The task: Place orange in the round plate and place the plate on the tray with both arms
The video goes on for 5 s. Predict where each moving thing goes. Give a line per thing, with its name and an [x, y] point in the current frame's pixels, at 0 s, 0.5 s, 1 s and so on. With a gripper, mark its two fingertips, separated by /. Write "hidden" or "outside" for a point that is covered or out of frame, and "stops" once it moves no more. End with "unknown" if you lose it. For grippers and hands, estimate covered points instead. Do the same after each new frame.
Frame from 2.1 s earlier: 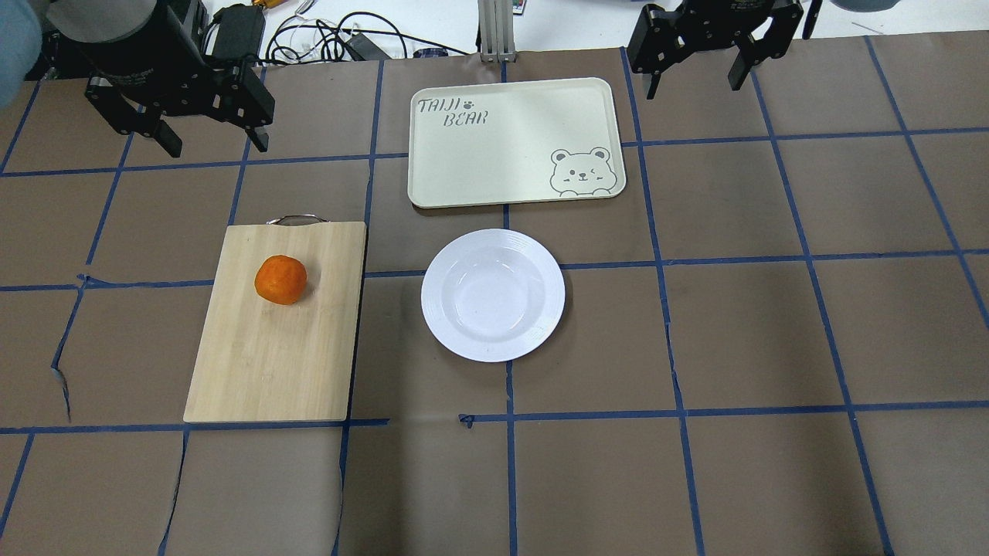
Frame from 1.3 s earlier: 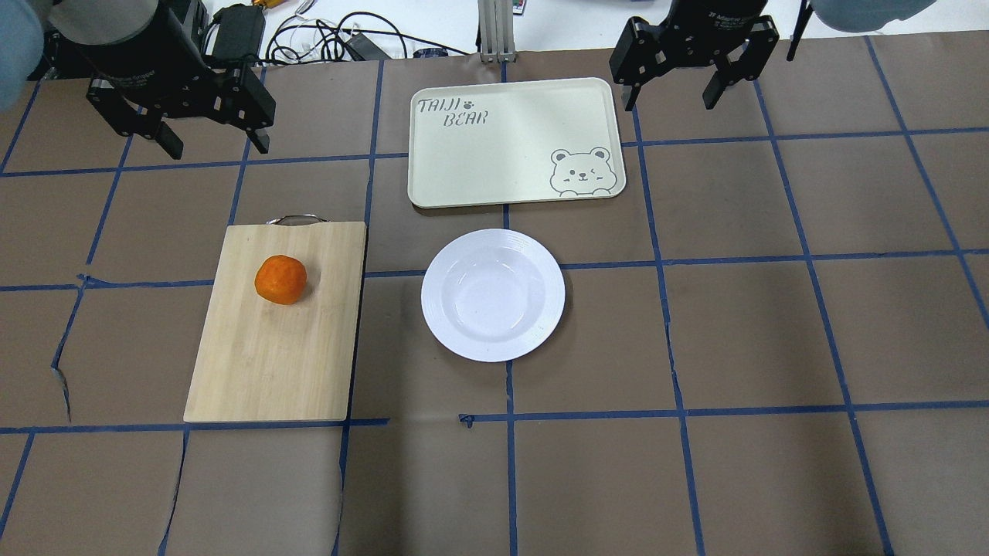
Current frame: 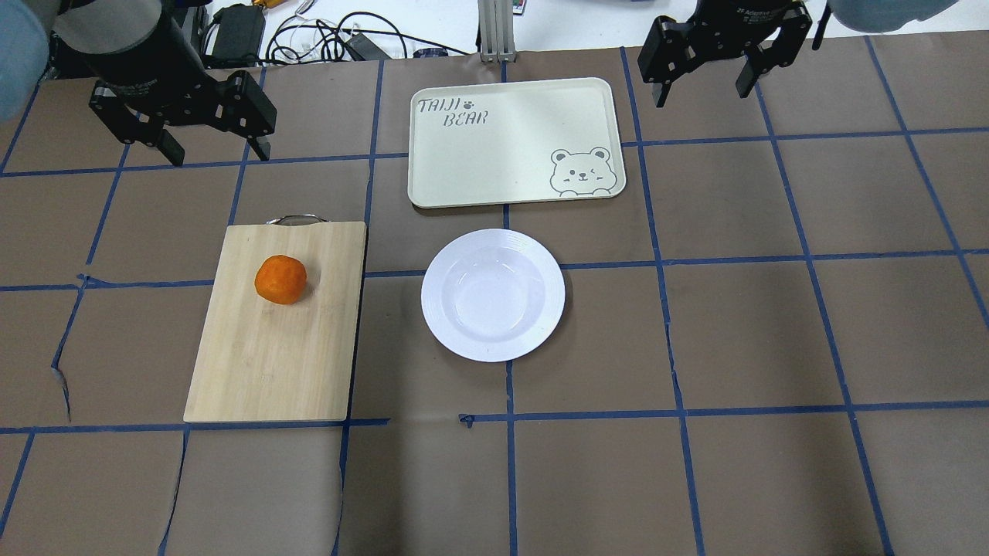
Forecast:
orange: [281, 280] [281, 280] [281, 280] [281, 280] [280, 280] [280, 281] [282, 256] [327, 212] [409, 214] [444, 239] [479, 264]
robot's left gripper: [184, 160]/[263, 155] [185, 175]/[261, 169] [204, 224]/[270, 220] [239, 266]/[293, 272] [252, 276]/[302, 284] [260, 278]/[307, 287] [268, 257]/[307, 262] [320, 205]/[362, 203] [403, 228]/[445, 218] [447, 260]/[488, 248] [471, 277]/[515, 261]

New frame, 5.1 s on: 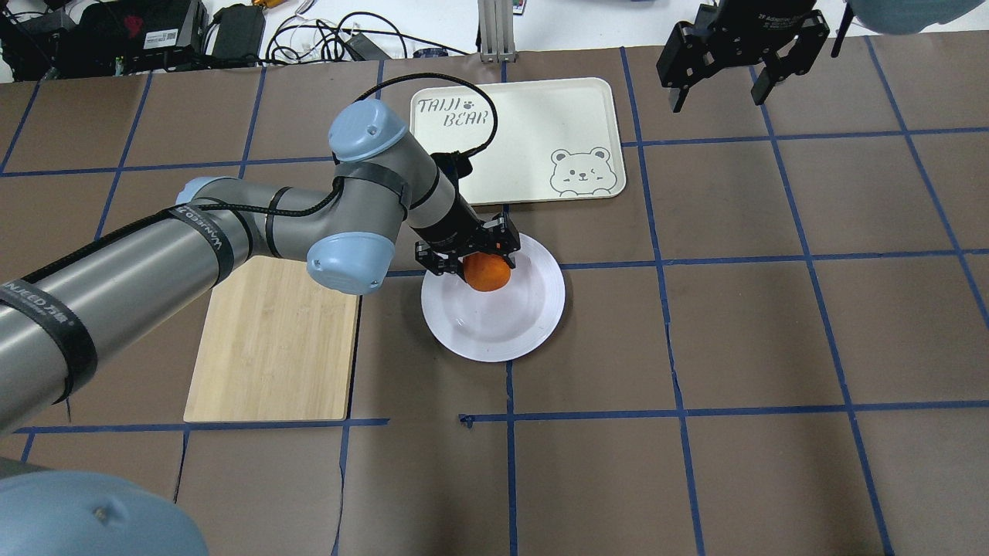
orange: [485, 269] [485, 269] [485, 270] [485, 270] [485, 270] [485, 270] [485, 270] [484, 271] [477, 256] [475, 208] [485, 154]
white round plate: [493, 295] [493, 295] [493, 295] [493, 295] [493, 295] [493, 295] [493, 295] [493, 295] [489, 279] [488, 231] [498, 174]
robot's left gripper: [469, 276]/[517, 259] [432, 244]/[485, 226] [317, 189]/[379, 178] [201, 156]/[276, 147] [182, 151]/[261, 140] [213, 175]/[288, 160] [206, 178]/[281, 166] [203, 177]/[279, 165] stops
robot's right gripper: [676, 105]/[752, 99] [666, 106]/[740, 102] [621, 141]/[687, 148] [574, 220]/[630, 234] [535, 283]/[585, 299] [517, 294]/[564, 312] [514, 305]/[554, 321] [522, 315]/[540, 322] [529, 295]/[533, 297] [528, 246]/[531, 249] [539, 158]/[542, 160]

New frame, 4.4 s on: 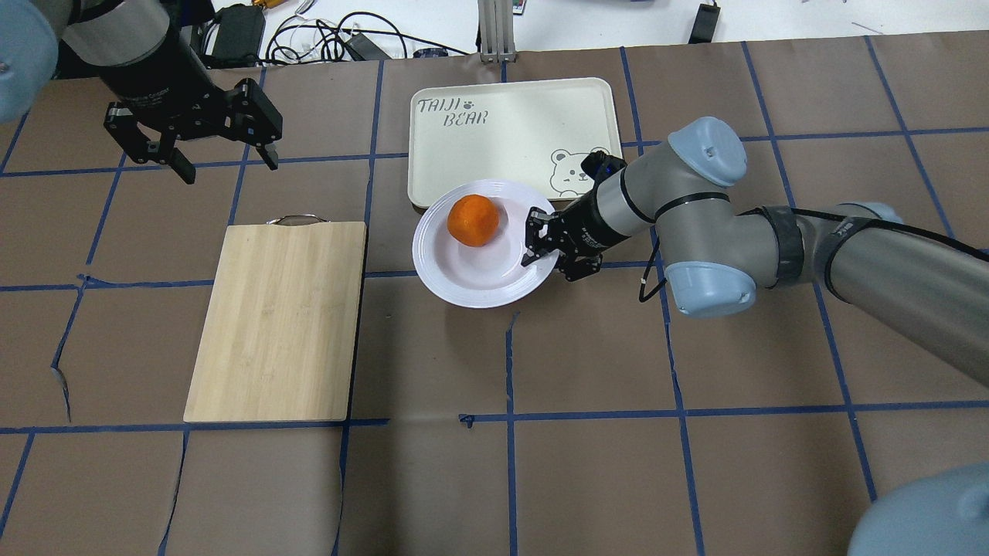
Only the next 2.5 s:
orange: [473, 221] [483, 166] [493, 113] [496, 122] stops
white round plate: [485, 244] [495, 187] [505, 131] [510, 139] stops
robot's right gripper: [525, 261]/[528, 263] [538, 174]/[541, 176] [539, 147]/[541, 149] [552, 148]/[567, 158] [580, 113]/[632, 129] [613, 88]/[682, 90]

